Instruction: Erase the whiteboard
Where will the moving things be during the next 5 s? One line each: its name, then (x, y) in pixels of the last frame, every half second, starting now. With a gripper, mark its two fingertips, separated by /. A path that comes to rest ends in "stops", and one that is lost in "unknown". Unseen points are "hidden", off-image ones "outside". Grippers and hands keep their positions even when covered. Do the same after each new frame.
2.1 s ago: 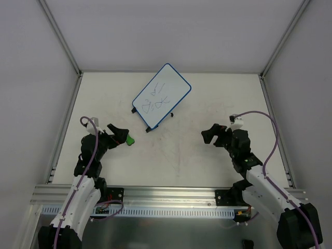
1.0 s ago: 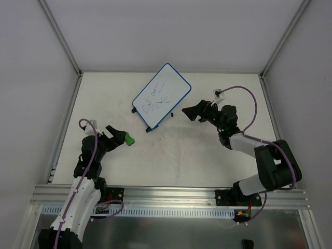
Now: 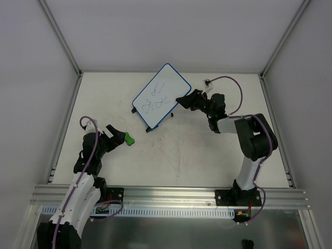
green bone-shaped eraser: (129, 139) (129, 139) (129, 139) (129, 139) (129, 139) (129, 139) (129, 139) (129, 139) (129, 138) (128, 131) (133, 112)
left gripper: (107, 126)/(126, 134) (107, 126)/(125, 134) (107, 125)/(125, 134) (110, 121)/(126, 134) (120, 121)/(125, 137) (131, 128)/(119, 145) (133, 129)/(123, 144) (131, 133)/(125, 142) (130, 134)/(126, 140) (129, 127)/(125, 132) (133, 109)/(130, 113)
right gripper: (176, 100)/(189, 108) (176, 97)/(189, 107) (175, 97)/(185, 106) (176, 95)/(182, 102) (176, 95)/(179, 99) stops

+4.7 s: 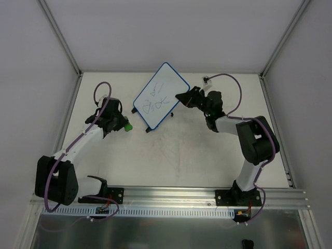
green bone-shaped eraser: (127, 125) (137, 103) (153, 83) (162, 80) (153, 85) (154, 89) (160, 93) (152, 98) (155, 101) (165, 106) (151, 107)
left gripper: (128, 121)/(124, 126) (137, 100)/(134, 104) (154, 81)/(152, 84) (163, 78)/(161, 81) (154, 83)/(152, 86) (155, 87)/(153, 90) (162, 91)/(160, 94) (153, 96)/(152, 99) (156, 99)/(154, 103) (167, 105)/(165, 107) (153, 106)/(151, 109)

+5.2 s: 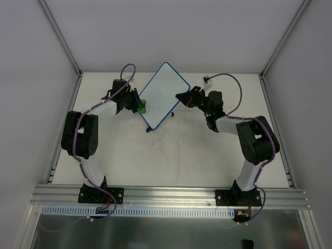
green bone-shaped eraser: (142, 107) (143, 109) (155, 110) (152, 106) (145, 102) (138, 101) (146, 100) (162, 110) (158, 118) (143, 131) (124, 142)
left gripper: (143, 105)/(141, 108) (144, 107)/(142, 110) (157, 109)/(155, 112) (153, 105)/(151, 108) (147, 100)/(145, 103) (140, 99)/(137, 102) (148, 98)/(146, 101) (164, 109)/(162, 112) (160, 116)/(158, 119) (145, 129)/(143, 132) (124, 139)/(121, 143)

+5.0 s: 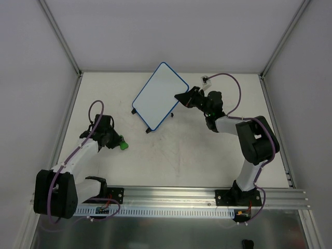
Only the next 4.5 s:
left gripper: (123, 140)/(119, 144) (125, 142)/(118, 148) (117, 121)/(127, 137) (113, 120)/(127, 135) (110, 126)/(126, 136) (108, 130)/(125, 136) stops
right gripper: (174, 95)/(178, 100) (174, 95)/(178, 100) (174, 95)/(178, 100) (172, 96)/(181, 103) (170, 96)/(186, 107) (173, 101)/(189, 112) (187, 110)/(203, 123) (196, 130)/(212, 144) (197, 134)/(212, 147) (198, 133)/(212, 146)

